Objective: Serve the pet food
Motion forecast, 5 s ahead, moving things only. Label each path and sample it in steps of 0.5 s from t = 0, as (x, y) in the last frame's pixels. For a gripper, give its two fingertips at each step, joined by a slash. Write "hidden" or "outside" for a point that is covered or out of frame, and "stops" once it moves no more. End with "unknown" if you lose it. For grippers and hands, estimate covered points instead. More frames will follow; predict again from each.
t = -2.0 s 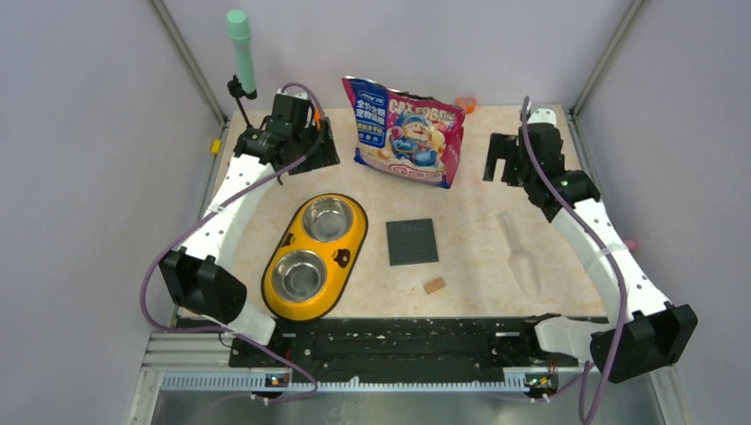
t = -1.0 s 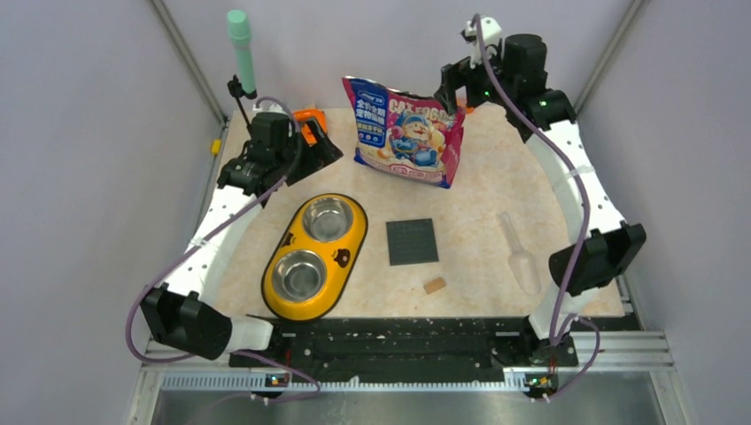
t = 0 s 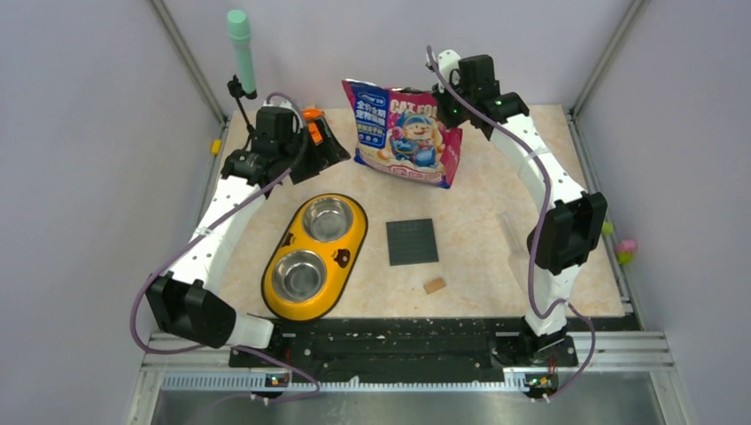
colorful cat food bag: (406, 134) (414, 143) (424, 155) (427, 158) (428, 158) (428, 157) (429, 156) (430, 154) (431, 153) stops
robot's left gripper: (320, 170)/(348, 156) (345, 166)/(369, 152) (368, 140)/(389, 126) (386, 122)/(403, 104) (407, 128)/(421, 114) (414, 121)/(414, 121) (423, 101)/(423, 101) (393, 115)/(393, 115) (374, 143)/(396, 130) (401, 139)/(401, 139) (406, 112)/(406, 112)
robot's right gripper: (437, 117)/(438, 116) (447, 142)/(449, 142) (442, 131)/(465, 130) (427, 112)/(448, 107) (426, 121)/(449, 116) (434, 126)/(446, 123) (463, 102)/(464, 102) (459, 99)/(460, 99) (450, 114)/(451, 114) (445, 114)/(453, 114) (450, 110)/(451, 110)

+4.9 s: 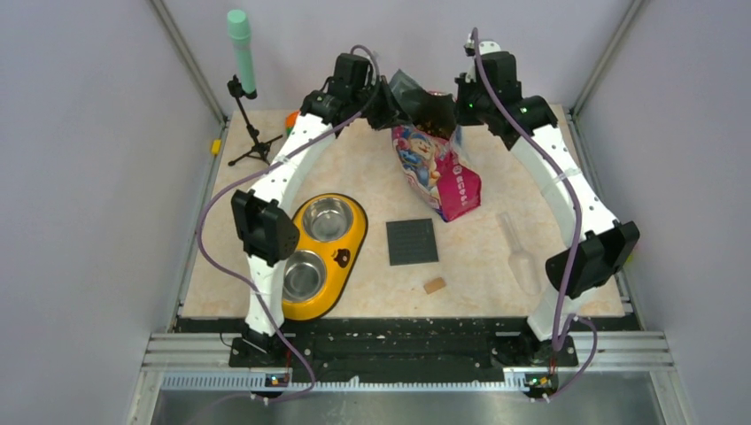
colorful cat food bag: (434, 149) (412, 140) (412, 148) (423, 163) (426, 167) (422, 158) (419, 152) (419, 169) (418, 174) (419, 166) (407, 151)
dark gray square baseplate: (412, 242) (401, 247) (398, 251) (393, 263) stops
robot's left gripper: (409, 119)/(409, 119) (387, 96)/(387, 96) (390, 93)/(390, 93) (422, 121)/(422, 121) (421, 119)/(421, 119) (426, 112)/(426, 112) (426, 106)/(426, 106) (429, 130)/(429, 130) (434, 135)/(434, 135) (432, 118)/(432, 118) (402, 86)/(402, 86)
robot's right gripper: (454, 112)/(455, 112) (430, 111)/(431, 112) (430, 134)/(431, 134) (447, 155)/(467, 165) (476, 200)/(481, 206) (428, 206)/(431, 211) (406, 180)/(409, 189) (460, 147)/(474, 164) (434, 152)/(453, 170) (448, 173)/(448, 174) (422, 145)/(423, 146)

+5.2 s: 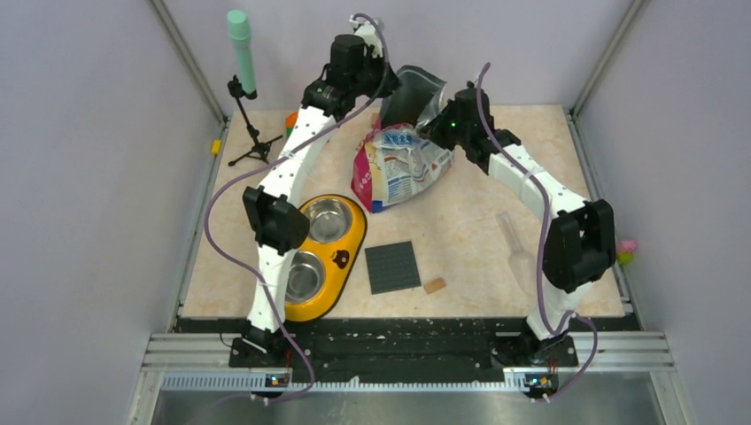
colorful cat food bag: (402, 146) (416, 156) (423, 170) (428, 181) (428, 186) (406, 161) (411, 174) stops
robot's left gripper: (401, 82)/(401, 82) (432, 109)/(432, 109) (451, 163)/(451, 163) (460, 185)/(460, 185) (455, 197)/(455, 197) (438, 147)/(438, 147) (443, 194)/(443, 194) (443, 180)/(443, 180) (439, 155)/(439, 155) (435, 139)/(435, 139) (440, 158)/(440, 158)
robot's right gripper: (421, 130)/(422, 131) (455, 161)/(456, 161) (470, 195)/(480, 202) (460, 219)/(474, 230) (446, 221)/(450, 225) (420, 181)/(420, 182) (447, 213)/(447, 213) (450, 210)/(451, 210) (451, 197)/(451, 197) (451, 179)/(451, 179) (453, 174)/(470, 181)

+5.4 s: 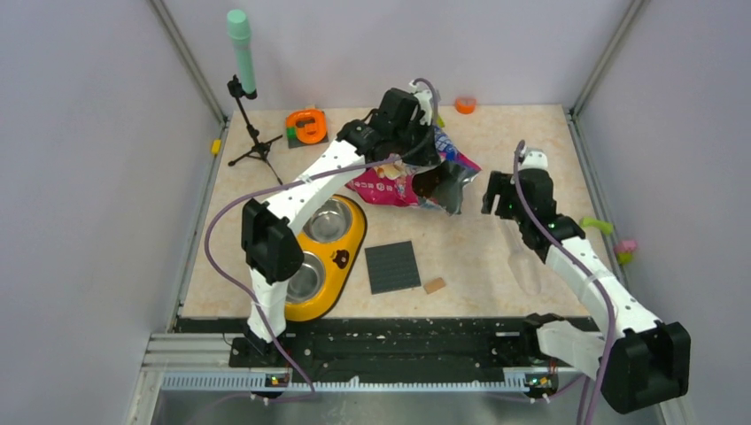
clear plastic scoop: (520, 255) (520, 255) (502, 240) (503, 189) (507, 145) (499, 134) (492, 125) (480, 133) (471, 139) (466, 142) (459, 146)
robot's left gripper: (438, 162)/(438, 162) (433, 166)/(433, 166) (424, 167)/(429, 168) (414, 159)/(432, 161) (426, 117)/(439, 121) (442, 129)/(446, 131) (424, 111)/(429, 104) (465, 104)/(467, 117) (481, 133)/(483, 140) (486, 135)/(486, 140) (470, 139)/(470, 143)
robot's right gripper: (487, 197)/(515, 200) (501, 228)/(528, 231) (504, 209)/(508, 210) (514, 153)/(520, 154) (514, 88)/(520, 87) (495, 92)/(498, 90) (513, 97)/(516, 94) (493, 103)/(493, 98) (489, 104)/(488, 100) (489, 105)/(488, 101) (478, 127)/(484, 107)

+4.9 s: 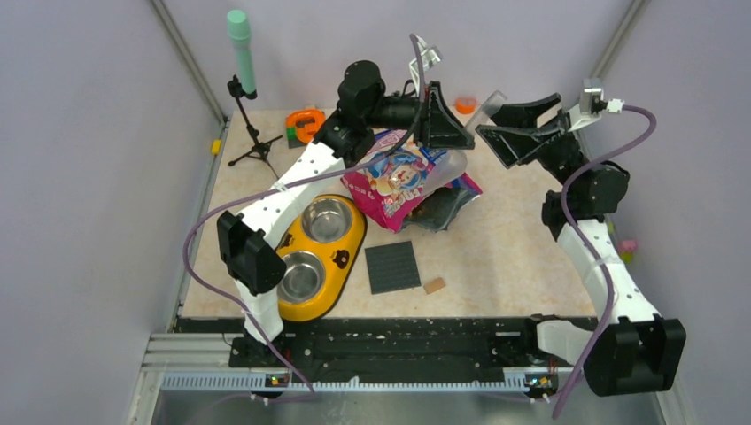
clear plastic scoop: (461, 144) (410, 147) (379, 194) (374, 202) (373, 206) (372, 206) (380, 194) (426, 157) (496, 162) (514, 192) (512, 200)
robot's left gripper: (474, 138)/(474, 142) (424, 141)/(425, 144) (397, 188)/(399, 193) (390, 200)/(392, 206) (392, 203)/(393, 208) (394, 199)/(395, 205) (393, 197)/(395, 202) (375, 135)/(397, 156) (355, 106)/(382, 116) (368, 118)/(391, 121) (374, 122)/(395, 124)
robot's right gripper: (480, 124)/(484, 104) (477, 122)/(499, 95) (454, 127)/(469, 104) (420, 172)/(425, 150) (417, 182)/(415, 169) (409, 184)/(408, 179) (408, 181)/(407, 177) (450, 137)/(456, 133) (518, 150)/(528, 151) (523, 197)/(532, 200) (513, 212)/(521, 216)

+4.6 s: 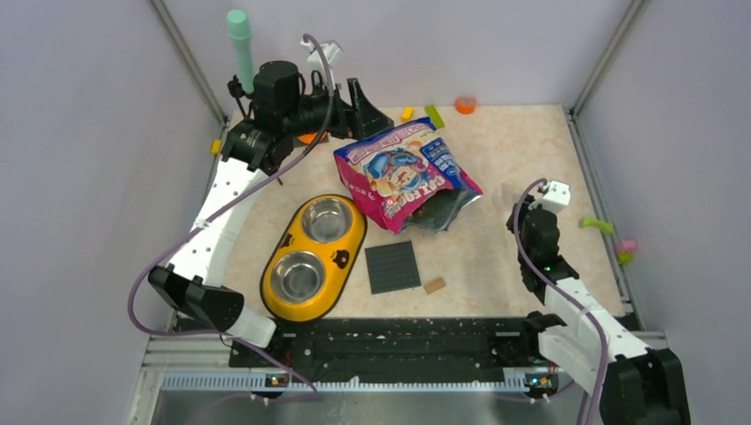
clear plastic scoop: (514, 202) (512, 200) (510, 198) (507, 199) (507, 200) (508, 201) (509, 199) (509, 194) (498, 192) (493, 224) (485, 240)
robot's left gripper: (370, 119)/(392, 122) (374, 122)/(395, 125) (373, 125)/(394, 127) (372, 128)/(392, 130) (375, 128)/(394, 130) (374, 129)/(394, 131) (371, 145)/(389, 148) (369, 160)/(386, 166) (369, 148)/(390, 152) (386, 161)/(410, 173) (410, 188)/(434, 213)
robot's right gripper: (519, 205)/(528, 207) (509, 214)/(517, 218) (494, 227)/(501, 232) (488, 218)/(506, 232) (490, 221)/(509, 232) (494, 215)/(507, 224) (490, 211)/(506, 222) (498, 213)/(502, 217) (495, 196)/(503, 200) (490, 235)/(499, 239) (487, 256)/(496, 258)

